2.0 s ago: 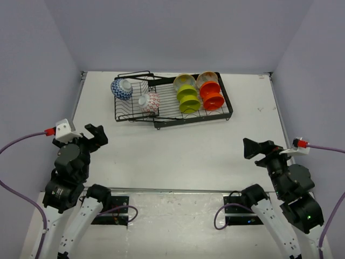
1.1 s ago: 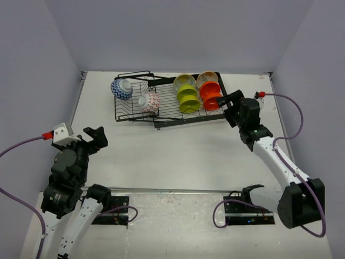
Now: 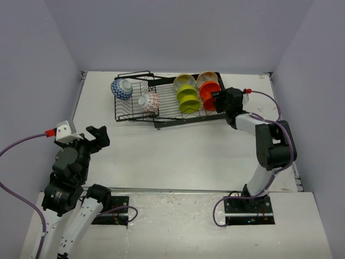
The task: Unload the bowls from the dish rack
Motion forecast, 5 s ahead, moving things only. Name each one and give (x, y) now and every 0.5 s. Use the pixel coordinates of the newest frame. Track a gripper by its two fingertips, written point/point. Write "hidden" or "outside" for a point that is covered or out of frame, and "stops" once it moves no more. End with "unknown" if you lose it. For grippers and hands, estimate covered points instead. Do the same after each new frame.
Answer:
orange bowl: (213, 101) (213, 101) (213, 101) (213, 101) (213, 101) (213, 100) (212, 95) (217, 92) (234, 126) (237, 143) (234, 144)
robot's right gripper: (211, 93)/(214, 101) (210, 95)/(211, 101) (211, 96)/(211, 98) (213, 95)/(213, 96) (212, 95)/(212, 95) (213, 96)/(213, 96) (210, 89)/(210, 90) (213, 78)/(213, 79) (226, 122)/(226, 122) (226, 144)/(227, 144) (220, 146)/(226, 145)

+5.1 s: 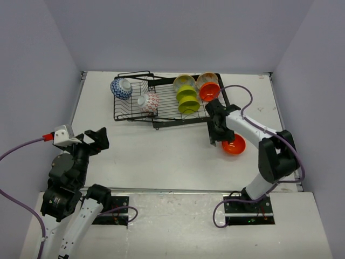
orange bowl: (209, 92) (209, 92) (209, 92) (209, 92) (209, 92) (209, 92) (209, 92) (210, 92) (209, 87) (224, 84) (244, 101)
robot's right gripper: (216, 145)/(229, 143) (202, 102)/(221, 106) (212, 83)/(214, 99) (214, 79)/(214, 92) (210, 77)/(210, 85) (210, 81)/(210, 84) (210, 83)/(210, 84) (211, 84)/(211, 85) (210, 81)/(210, 81) (215, 79)/(215, 79) (242, 99)/(242, 99)

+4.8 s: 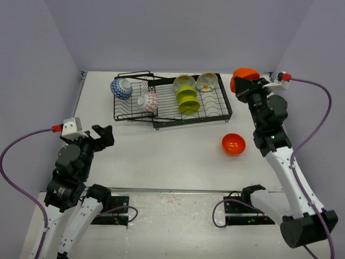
orange bowl: (244, 80) (244, 132) (239, 139) (237, 140) (235, 141) stops
robot's left gripper: (89, 130)/(110, 126) (89, 131)/(109, 126) (87, 131)/(107, 126) (86, 131)/(107, 127) (85, 132)/(106, 127) (85, 132)/(106, 127) (88, 131)/(109, 126) (80, 137)/(101, 127) (81, 135)/(101, 126) stops
robot's right gripper: (236, 77)/(236, 78) (235, 126)/(235, 127) (228, 140)/(228, 140) (224, 141)/(225, 141) (223, 143)/(225, 143) (221, 142)/(229, 141) (201, 122)/(218, 122) (188, 98)/(192, 112) (188, 93)/(189, 104) (186, 99)/(186, 100) (187, 99)/(187, 100)

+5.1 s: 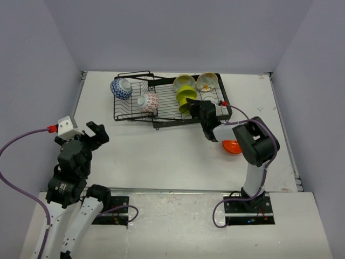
lime green bowl: (189, 105) (189, 96) (189, 86) (190, 112) (205, 148) stops
robot's right gripper: (187, 99)/(187, 100) (186, 100)/(186, 101) (183, 84)/(183, 84) (182, 123)/(182, 123) (197, 155)/(198, 155) (193, 163)/(201, 154) (181, 135)/(200, 126) (194, 103)/(200, 117) (188, 88)/(186, 102) (189, 83)/(188, 97) (189, 84)/(188, 92)

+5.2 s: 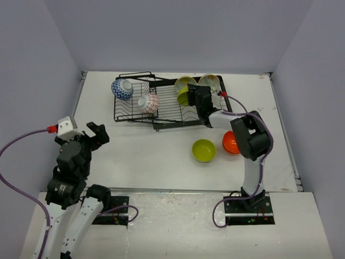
lime green bowl: (187, 96) (187, 96) (187, 93) (187, 89) (190, 97) (200, 120) (205, 141) (205, 145) (205, 148) stops
robot's right gripper: (189, 85)/(188, 92) (188, 89)/(188, 92) (188, 89)/(188, 90) (187, 83)/(187, 84) (185, 87)/(185, 87) (187, 95)/(187, 95) (199, 147)/(200, 146) (196, 154)/(197, 154) (196, 155)/(197, 155) (195, 157)/(199, 153) (192, 150)/(208, 139)

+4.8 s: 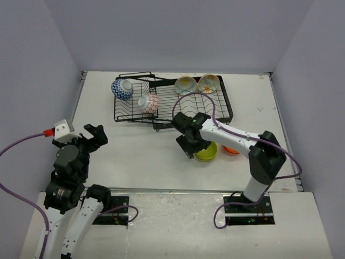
cream floral bowl with orange rim: (209, 84) (209, 84) (209, 84) (209, 84) (209, 84) (209, 84) (209, 84) (208, 84) (208, 83) (209, 78) (213, 71)
robot's left gripper: (80, 134)/(100, 125) (78, 135)/(99, 125) (73, 137)/(92, 125) (74, 136)/(94, 125) (75, 136)/(95, 125) (76, 136)/(96, 125) (79, 135)/(99, 125) (81, 135)/(101, 125) stops
robot's right gripper: (194, 157)/(205, 149) (197, 116)/(216, 114) (214, 83)/(225, 93) (220, 79)/(223, 94) (213, 68)/(214, 84) (211, 71)/(211, 86) (210, 74)/(210, 81) (210, 75)/(210, 76) (210, 76)/(210, 76) (211, 76)/(211, 77) (216, 62)/(216, 62)

